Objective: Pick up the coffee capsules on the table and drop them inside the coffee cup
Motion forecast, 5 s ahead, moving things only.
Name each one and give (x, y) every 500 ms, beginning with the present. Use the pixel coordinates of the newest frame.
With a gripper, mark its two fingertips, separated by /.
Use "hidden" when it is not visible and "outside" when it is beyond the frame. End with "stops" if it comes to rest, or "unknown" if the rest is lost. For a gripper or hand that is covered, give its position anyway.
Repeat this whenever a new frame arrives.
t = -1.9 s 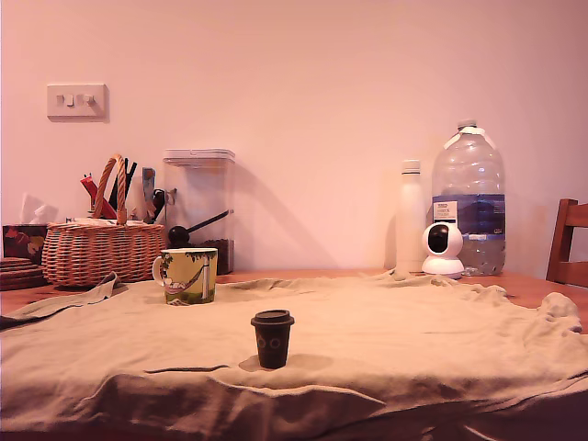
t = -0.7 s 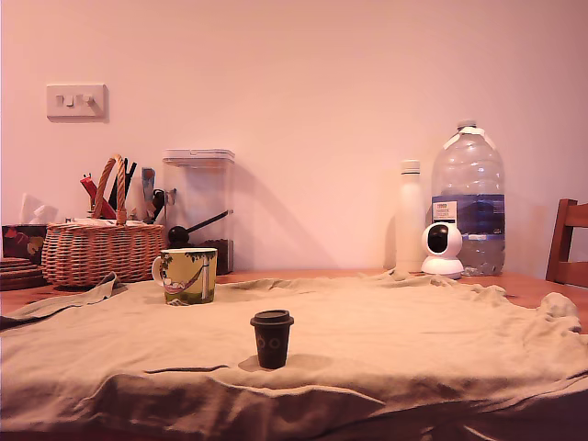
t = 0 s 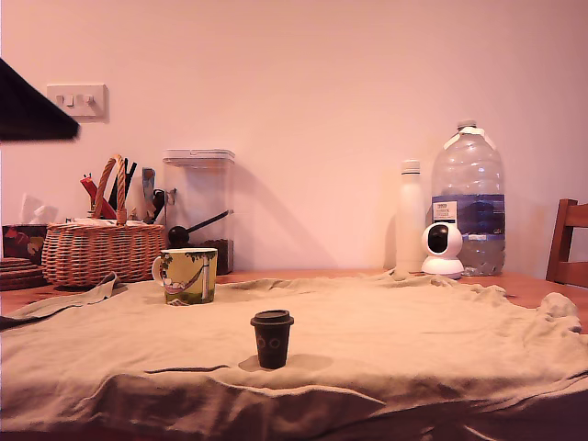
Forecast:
gripper: (75, 131)/(76, 130) (111, 174)/(111, 173) (115, 190)/(143, 178) (131, 221)/(166, 212) (165, 270)/(200, 266) (167, 302)/(201, 302) (196, 329)/(233, 332) (233, 331)/(269, 337) (272, 354)/(310, 362) (272, 355)/(309, 363) (278, 358)/(294, 362)

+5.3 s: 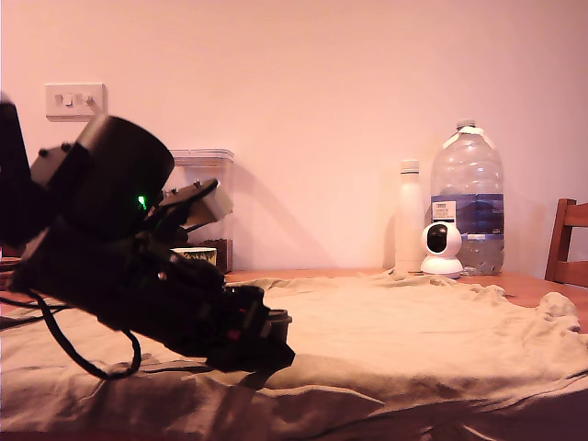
black coffee capsule: (271, 338) (212, 257) (99, 205) (98, 207) (110, 157) (128, 155) (145, 152) (156, 175) (164, 205) (169, 223) hidden
gripper: (275, 335)/(291, 338) (221, 252)/(235, 252) (104, 223)/(120, 222) (93, 224)/(109, 223) (110, 175)/(125, 174) (121, 135)/(135, 133) (143, 158)/(157, 156) (161, 182)/(173, 181) (165, 202)/(178, 200) (168, 244)/(180, 242) (169, 240)/(182, 238)

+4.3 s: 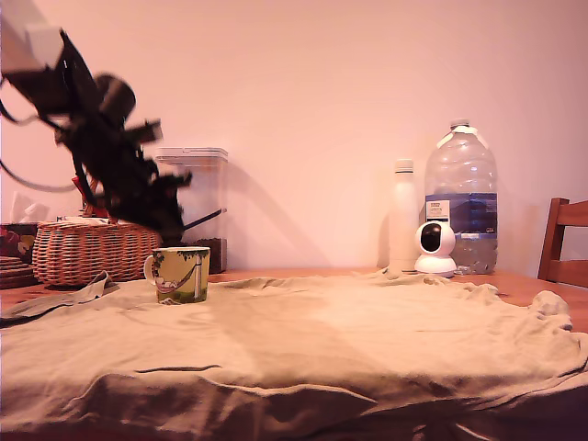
gripper: (169, 230)/(181, 228) (169, 242)/(181, 240) (167, 240)/(184, 238) (162, 241)/(189, 237) (174, 186)/(178, 185) (176, 139)/(176, 139) (174, 107)/(174, 107) (144, 123)/(144, 123) (99, 165)/(99, 165) (40, 197)/(40, 196) outside

